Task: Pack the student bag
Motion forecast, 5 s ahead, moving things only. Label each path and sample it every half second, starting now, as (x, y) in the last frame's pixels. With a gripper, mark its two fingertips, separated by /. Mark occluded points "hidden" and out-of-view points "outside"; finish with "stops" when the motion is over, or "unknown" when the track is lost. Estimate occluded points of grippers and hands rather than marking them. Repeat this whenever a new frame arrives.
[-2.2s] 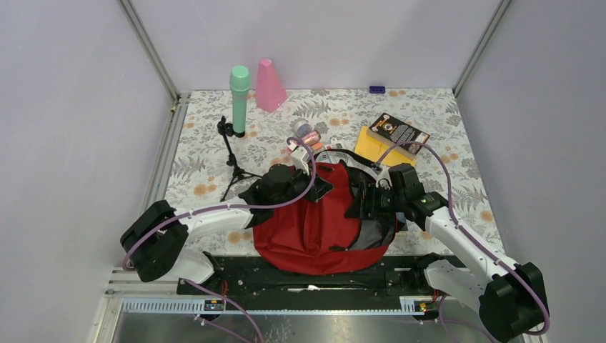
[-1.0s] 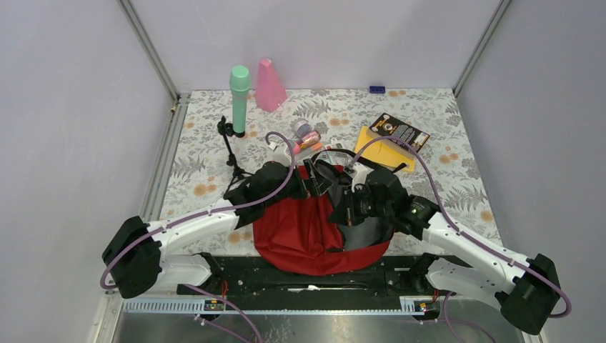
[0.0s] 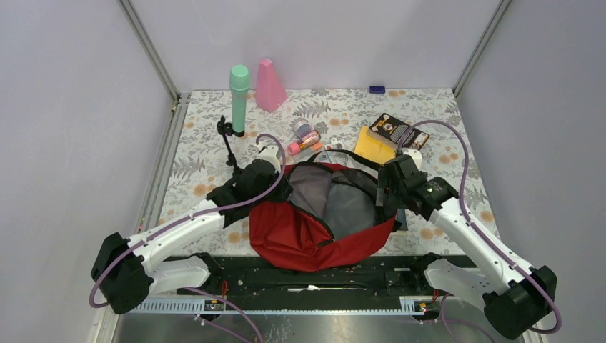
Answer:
robot's left gripper: (292, 188)/(292, 188) (271, 186)/(271, 186) (277, 193)/(277, 193) (293, 183)/(293, 183) stops
robot's right gripper: (381, 198)/(407, 200) (394, 200)/(394, 200) (381, 182)/(404, 185) (408, 149)/(433, 161) (427, 143)/(439, 162) (422, 137)/(430, 155) (420, 129)/(425, 147) (416, 131)/(420, 146) (415, 136)/(416, 138) (425, 126)/(426, 129) (429, 129)/(431, 132)

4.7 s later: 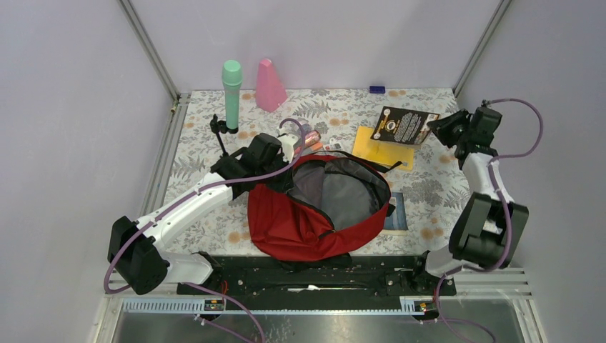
red backpack: (317, 208) (317, 208) (315, 208) (314, 208) (313, 208) (306, 210) (297, 212) (292, 210) (291, 209) stops
black book: (404, 126) (401, 140) (373, 177) (351, 198) (338, 197) (325, 199) (318, 199) (328, 198) (327, 197) (311, 196) (288, 202)
green microphone: (232, 95) (232, 95) (232, 95) (232, 95) (232, 95) (228, 94) (219, 93) stops
black tripod stand: (226, 158) (226, 158) (226, 158) (226, 158) (226, 158) (224, 158) (217, 158) stops
robot's left gripper: (293, 185)/(293, 185) (291, 184)/(291, 184) (293, 176)/(293, 176) (293, 177)/(293, 177) (293, 176)/(293, 176) (296, 173)/(296, 173) (296, 174)/(296, 174) (285, 169)/(285, 169) (283, 161)/(283, 161) stops
robot's right gripper: (429, 124)/(430, 126) (427, 134)/(430, 136) (389, 174)/(391, 176) (371, 186)/(373, 187) (357, 183)/(360, 185) (344, 188)/(346, 190) (329, 188)/(331, 190) (354, 184)/(357, 186) (356, 184)/(359, 186) (331, 185)/(333, 187) (302, 191)/(305, 193)

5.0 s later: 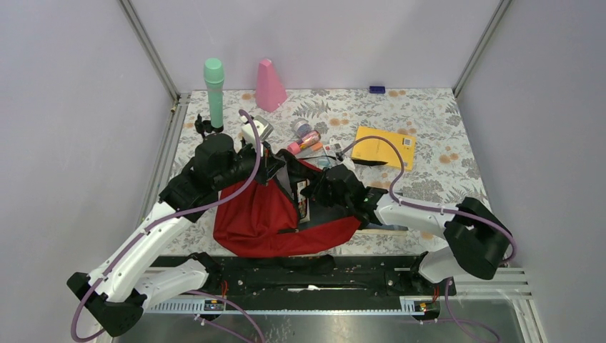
blue book: (384, 212) (384, 212) (384, 212) (384, 212) (384, 212) (382, 211) (378, 207) (376, 204) (393, 191) (392, 164) (378, 147)
robot's right gripper: (303, 191)/(305, 193) (301, 185)/(315, 189) (343, 165)/(364, 171) (397, 191)/(418, 207) (394, 213)/(411, 232) (388, 213)/(402, 230) (388, 211)/(397, 224) (390, 214)/(391, 214) (411, 193)/(411, 193) (426, 161)/(426, 161) (392, 140)/(392, 140)

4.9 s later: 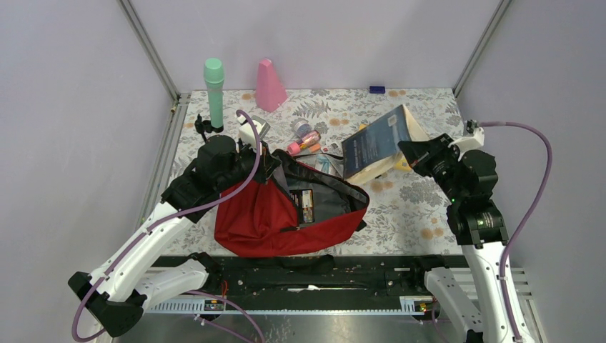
blue book: (383, 144) (368, 154) (339, 180) (328, 190) (328, 190) (328, 190) (322, 189) (320, 186) (321, 180) (318, 190) (315, 199)
robot's right gripper: (402, 142)/(402, 142) (383, 140)/(383, 140) (348, 160)/(348, 160) (338, 156)/(349, 165) (349, 169)/(367, 180) (344, 179)/(356, 193) (340, 178)/(345, 186) (341, 173)/(342, 173) (338, 162)/(339, 162) (335, 175)/(335, 175) (329, 184)/(329, 184)

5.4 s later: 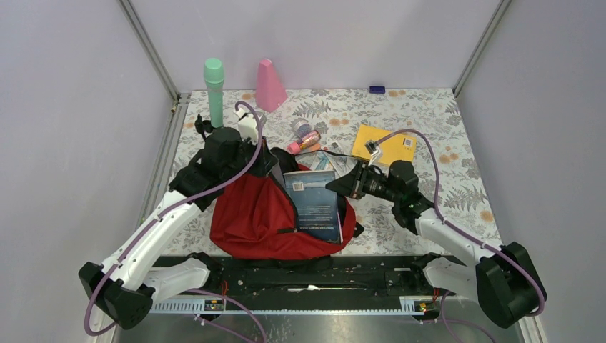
blue book: (313, 206) (305, 200) (294, 193) (283, 190) hidden hidden (276, 190) stops
robot's left gripper: (277, 159)/(277, 159) (289, 164)/(289, 164) (291, 164)/(291, 164) (293, 164)/(293, 164) (293, 164)/(293, 164) (289, 161)/(289, 161) (274, 155)/(274, 155) (267, 155)/(267, 155) stops
robot's right gripper: (327, 185)/(327, 185) (317, 180)/(318, 181) (308, 176)/(309, 177) (292, 182)/(293, 183) (283, 186)/(288, 189) (286, 176)/(300, 180) (347, 160)/(368, 166) (396, 162)/(413, 176) (409, 150)/(421, 165) (405, 151)/(416, 164) (405, 159)/(405, 160)

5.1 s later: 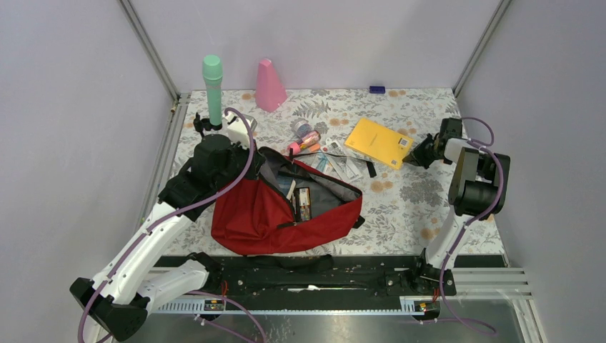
yellow book: (379, 144) (379, 144) (379, 144) (379, 145) (373, 150) (368, 153) (367, 153) (367, 153) (369, 153) (373, 153) (379, 153)
robot's left gripper: (265, 157)/(265, 157) (270, 158)/(273, 159) (287, 141)/(313, 152) (316, 139)/(341, 146) (337, 137)/(361, 139) (340, 136)/(362, 138) (339, 152)/(359, 153) (347, 155)/(358, 155) (347, 156)/(358, 156) (351, 158)/(360, 159) (352, 162)/(361, 163)
robot's right gripper: (404, 160)/(404, 160) (407, 152)/(414, 158) (405, 114)/(416, 125) (400, 127)/(412, 139) (380, 159)/(392, 168) (380, 158)/(393, 169) (378, 154)/(391, 165) (370, 153)/(385, 163) (376, 154)/(392, 165) (373, 156)/(388, 166) (380, 149)/(399, 161)

